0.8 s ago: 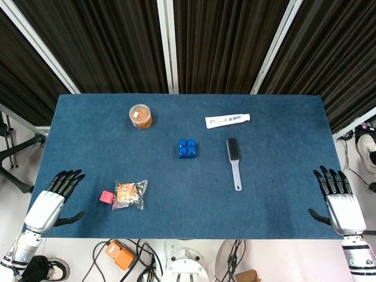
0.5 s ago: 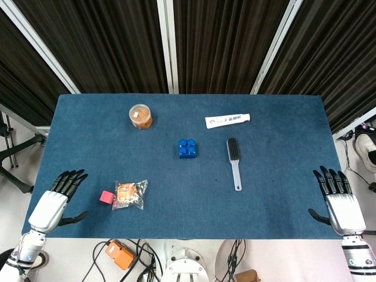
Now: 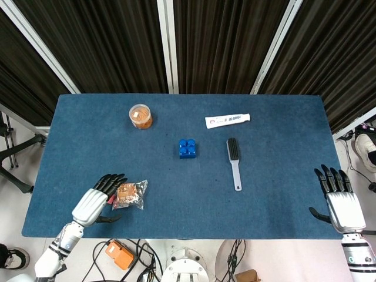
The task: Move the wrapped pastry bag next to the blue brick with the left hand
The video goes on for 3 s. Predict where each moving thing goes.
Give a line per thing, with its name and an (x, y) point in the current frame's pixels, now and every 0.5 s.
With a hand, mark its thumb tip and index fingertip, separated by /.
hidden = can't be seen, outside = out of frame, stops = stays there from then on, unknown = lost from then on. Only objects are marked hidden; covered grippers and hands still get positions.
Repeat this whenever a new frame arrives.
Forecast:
clear wrapped pastry bag: (130, 194) (130, 193) (139, 182) (176, 171) (193, 175) (196, 177) (196, 177)
left robot hand: (120, 217)/(127, 179) (129, 208)/(132, 181) (136, 194)/(140, 170) (172, 182)/(177, 159) (191, 185)/(198, 162) (193, 187)/(202, 159) (117, 188)/(117, 151)
right robot hand: (310, 208)/(315, 169) (311, 208)/(317, 169) (311, 207)/(318, 168) (313, 204)/(320, 165) (314, 205)/(322, 165) (314, 205)/(323, 165) (312, 206)/(317, 167)

